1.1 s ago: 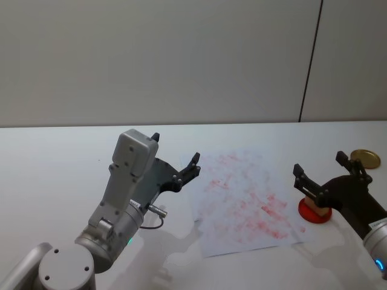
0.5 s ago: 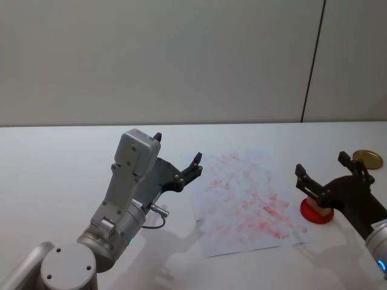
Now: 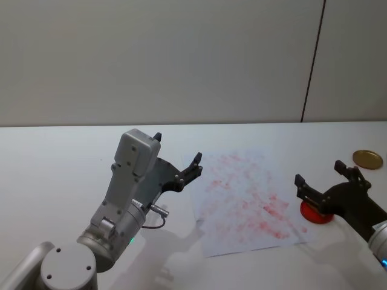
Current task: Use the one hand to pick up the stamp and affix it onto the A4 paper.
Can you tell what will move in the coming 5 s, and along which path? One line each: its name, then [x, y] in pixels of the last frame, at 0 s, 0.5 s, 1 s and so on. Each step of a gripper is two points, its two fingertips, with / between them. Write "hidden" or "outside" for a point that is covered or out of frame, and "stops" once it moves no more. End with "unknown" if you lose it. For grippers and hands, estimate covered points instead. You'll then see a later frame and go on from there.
wooden stamp: [319, 203] [319, 203] [319, 203] [319, 203] [319, 203] [312, 201] [292, 200] [271, 199] [263, 210] [254, 220] [250, 227]
right gripper: [298, 176]/[337, 162] [306, 188]/[341, 173] [308, 200]/[341, 183] [308, 204]/[335, 189] [310, 204]/[325, 194] [307, 201]/[318, 194] [287, 201]/[298, 193] [267, 200]/[278, 192] [259, 210]/[268, 202] [251, 221]/[259, 212] [246, 228]/[255, 218]

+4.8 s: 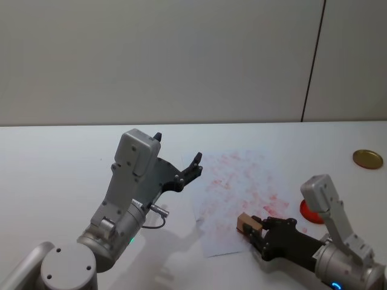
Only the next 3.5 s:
wooden stamp: [249, 226] [251, 228] [255, 219] [282, 192] [307, 193] [321, 195] [325, 199] [326, 203]
right gripper: [246, 227]/[254, 217] [247, 228]/[256, 219] [251, 219]/[261, 210] [278, 193]/[288, 185] [303, 193]/[313, 185] [317, 195]/[327, 187] [316, 191]/[334, 181] [311, 184]/[339, 169]

